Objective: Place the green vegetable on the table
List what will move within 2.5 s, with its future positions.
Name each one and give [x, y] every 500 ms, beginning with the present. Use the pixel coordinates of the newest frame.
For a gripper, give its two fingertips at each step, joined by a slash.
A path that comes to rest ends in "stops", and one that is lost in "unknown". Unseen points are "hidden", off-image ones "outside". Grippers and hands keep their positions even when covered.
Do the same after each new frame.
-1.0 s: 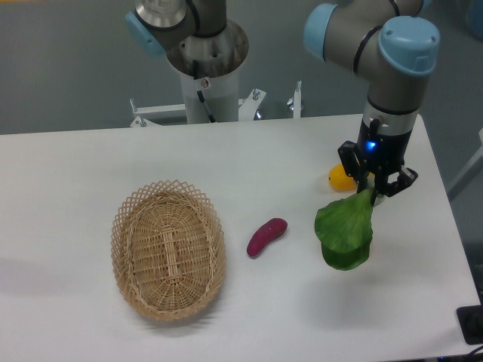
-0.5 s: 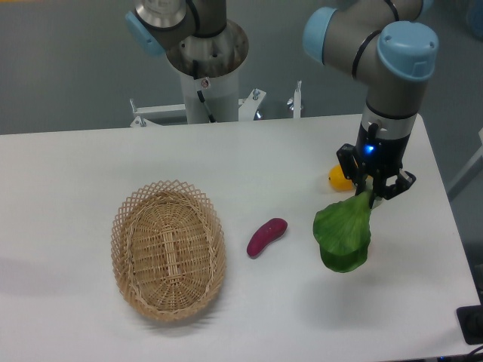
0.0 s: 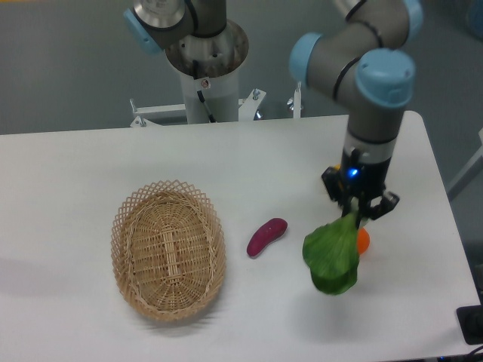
green leafy bok choy: [334, 251] [309, 286] [297, 295] [300, 297] stops
gripper: [358, 224]/[345, 217] [333, 260]/[321, 254] [319, 271]/[308, 264] [332, 272]/[295, 250] [356, 260]/[316, 242] [379, 227]/[335, 211]

